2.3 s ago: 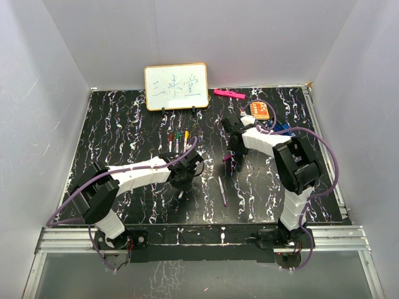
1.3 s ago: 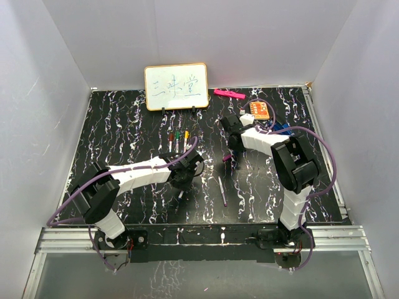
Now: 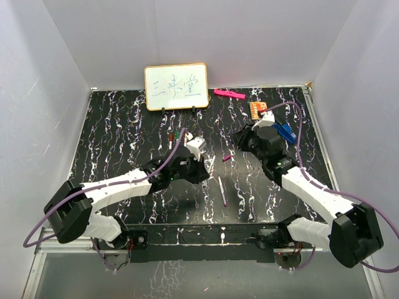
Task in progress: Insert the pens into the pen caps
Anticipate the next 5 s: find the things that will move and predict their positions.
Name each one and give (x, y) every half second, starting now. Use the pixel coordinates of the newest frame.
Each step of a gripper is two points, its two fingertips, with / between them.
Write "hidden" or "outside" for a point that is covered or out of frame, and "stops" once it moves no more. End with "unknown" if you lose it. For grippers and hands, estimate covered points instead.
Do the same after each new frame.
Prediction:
white pen with blue tip: (209, 169) (215, 167) (220, 165) (221, 164) (221, 164) (221, 164) (220, 163) (218, 162) (213, 153) (206, 136) (203, 128)
blue pen cap: (234, 140) (231, 138) (228, 137) (226, 138) (225, 140) (224, 142) (223, 145) (220, 147) (214, 139) (204, 122) (199, 113)
robot's left gripper: (209, 175)/(209, 175) (220, 169)/(220, 170) (221, 170)/(222, 170) (222, 169)/(222, 169) (221, 168)/(222, 169) (221, 168)/(222, 168) (221, 167)/(221, 167) (218, 165)/(219, 166) (214, 160)/(215, 160) (210, 132)/(211, 132) (202, 132)/(203, 132)
robot's right gripper: (233, 134)/(235, 134) (231, 129)/(233, 129) (230, 129)/(231, 129) (227, 131)/(229, 131) (226, 133)/(228, 133) (225, 134)/(227, 134) (223, 139)/(225, 139) (220, 142)/(222, 142) (217, 140)/(218, 140) (209, 168)/(209, 167) (215, 163)/(218, 162)

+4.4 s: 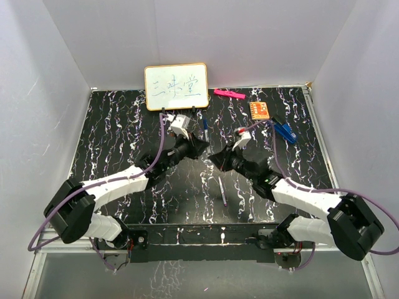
white pen with blue tip: (207, 138) (203, 128) hidden (194, 145) stops
blue pen cap: (205, 124) (200, 113) hidden hidden hidden hidden hidden (197, 133) stops
white pen with magenta tip: (222, 191) (222, 191) (222, 191) (222, 191) (222, 191) (222, 191) (222, 191) (222, 191) (222, 191) (223, 191) (220, 170)
robot's left gripper: (209, 142)/(210, 143) (204, 130)/(205, 130) (201, 139)/(202, 139) (193, 149)/(193, 149) (193, 147)/(194, 147) (191, 147)/(195, 148) (188, 142)/(193, 142) (182, 153)/(187, 153) (182, 164)/(187, 164) (182, 163)/(187, 164) (191, 169)/(196, 170)
robot's right gripper: (209, 156)/(210, 156) (213, 167)/(214, 166) (220, 150)/(240, 153) (231, 152)/(254, 157) (231, 152)/(254, 158) (229, 155)/(252, 160) (226, 161)/(241, 163) (219, 179)/(232, 177) (219, 184)/(228, 182) (220, 184)/(222, 184) (218, 168)/(220, 168)

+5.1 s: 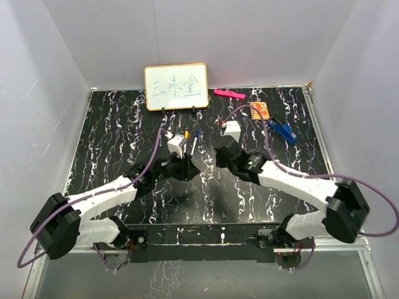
white pen with magenta tip: (219, 165) (217, 163) (215, 160) (213, 160) (208, 161) (197, 163) (188, 166) stops
robot's left gripper: (195, 168)/(200, 171) (210, 166)/(215, 169) (214, 165)/(219, 168) (216, 166)/(218, 167) (213, 165)/(214, 166) (198, 168)/(199, 168) (189, 171)/(190, 171) (187, 173)/(188, 173) stops
robot's right gripper: (217, 156)/(219, 156) (218, 153)/(220, 153) (214, 152)/(216, 152) (213, 152)/(214, 152) (211, 153)/(217, 153) (220, 144)/(233, 147) (229, 151)/(239, 155) (223, 155)/(231, 158) (222, 155)/(229, 157) (225, 155)/(232, 157) (227, 156)/(232, 158)

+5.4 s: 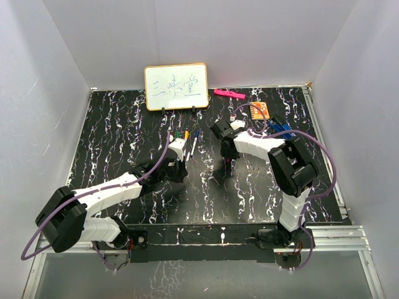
white pen with magenta tip: (186, 166) (188, 166) (197, 164) (208, 164) (211, 164) (213, 164) (213, 163) (213, 163) (212, 161) (211, 162) (206, 161)
magenta pen cap: (228, 159) (228, 159) hidden (222, 138) (219, 137) (217, 136) (216, 138) (214, 140) (213, 143) (211, 146) (206, 146)
robot's left gripper: (186, 172)/(187, 172) (186, 173)/(187, 174) (198, 171)/(198, 171) (211, 171)/(212, 171) (216, 172)/(217, 173) (216, 171)/(217, 172) (216, 170)/(217, 170) (216, 169)/(217, 170) (215, 166)/(216, 166) (213, 166)/(214, 167) (208, 166)/(209, 166)
robot's right gripper: (229, 157)/(231, 158) (228, 157)/(230, 157) (224, 139)/(226, 140) (222, 135)/(224, 135) (218, 131)/(220, 131) (216, 135)/(218, 135) (215, 137)/(216, 137) (214, 139)/(216, 138) (212, 141)/(214, 141) (209, 146)/(211, 145) (203, 148)/(205, 147)

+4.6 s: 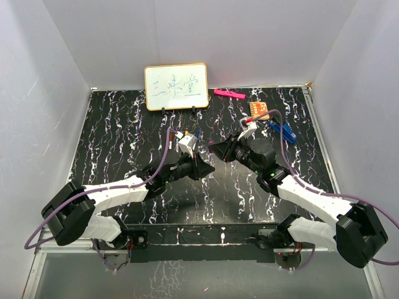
white pen with magenta tip: (211, 162) (206, 161) (201, 159) (200, 155) (209, 148) stops
magenta pen cap: (211, 146) (206, 146) (201, 146) (200, 140) (211, 133) hidden hidden hidden hidden hidden (212, 135)
robot's left gripper: (213, 166)/(214, 167) (208, 166)/(209, 166) (204, 165)/(204, 166) (201, 163)/(202, 163) (210, 152)/(211, 152) (208, 149)/(209, 149) (205, 149)/(208, 150) (205, 148)/(210, 149) (201, 144)/(208, 146) (171, 137)/(181, 137) (134, 144)/(148, 141)
robot's right gripper: (209, 146)/(211, 145) (203, 148)/(205, 147) (201, 148)/(203, 148) (204, 137)/(218, 137) (229, 128)/(253, 134) (233, 136)/(257, 143) (234, 138)/(258, 145) (233, 141)/(257, 147) (237, 141)/(261, 149) (260, 143)/(283, 154) (278, 141)/(300, 155)

